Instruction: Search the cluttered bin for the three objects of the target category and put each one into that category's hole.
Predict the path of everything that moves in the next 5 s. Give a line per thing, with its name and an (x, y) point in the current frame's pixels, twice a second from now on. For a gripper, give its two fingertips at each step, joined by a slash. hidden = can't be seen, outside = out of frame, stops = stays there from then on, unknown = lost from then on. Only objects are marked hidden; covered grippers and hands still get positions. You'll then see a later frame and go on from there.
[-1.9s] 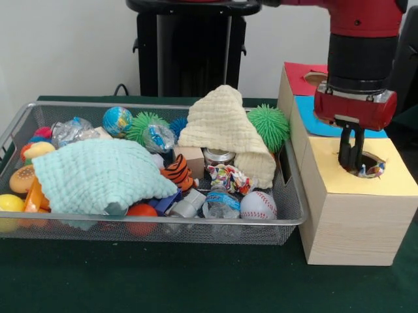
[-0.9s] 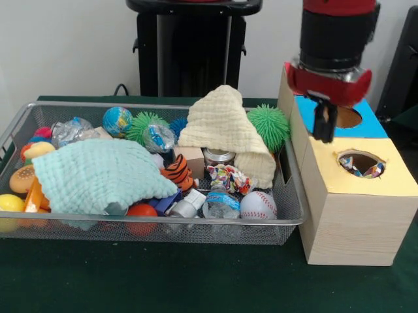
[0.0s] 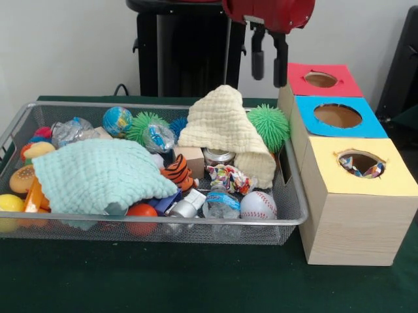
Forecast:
colorful crumpled wrapper: (230, 179) (230, 179) (230, 179) (230, 179) (230, 179) (226, 181) (224, 183) (217, 180) (208, 176) (220, 181) (224, 183)
white baseball: (259, 209) (259, 209) (259, 209) (259, 209) (259, 209) (259, 209) (259, 209) (260, 207) (262, 199) (263, 194) (263, 193)
gripper: (270, 84)/(256, 79) (259, 97)/(235, 90) (248, 143)/(226, 135) (252, 162)/(232, 154) (248, 165)/(230, 157) (244, 175)/(227, 166) (245, 186)/(229, 178) (234, 184)/(217, 176) (214, 169)/(199, 159) (217, 168)/(203, 158) (227, 171)/(212, 162)

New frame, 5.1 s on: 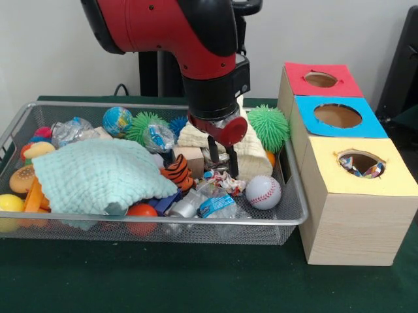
colorful crumpled wrapper: (224, 183) (223, 184) (221, 186) (220, 186) (215, 185) (224, 187) (221, 187) stops
gripper: (232, 174)/(217, 164) (240, 181)/(225, 172) (238, 198)/(223, 189) (233, 195)/(224, 190) (229, 195)/(229, 195) (245, 188)/(245, 188) (258, 160)/(258, 160) (255, 156)/(234, 151) (227, 161)/(211, 154) (223, 173)/(208, 164) (226, 184)/(210, 176)

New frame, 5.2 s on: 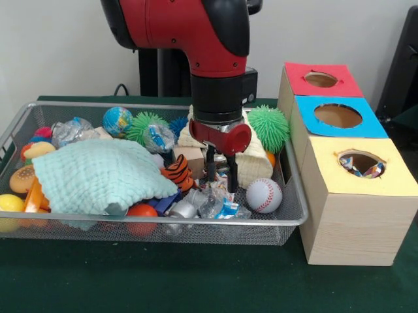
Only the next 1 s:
gripper: (226, 186)/(210, 178) (233, 207)/(216, 199) (236, 197)/(219, 188)

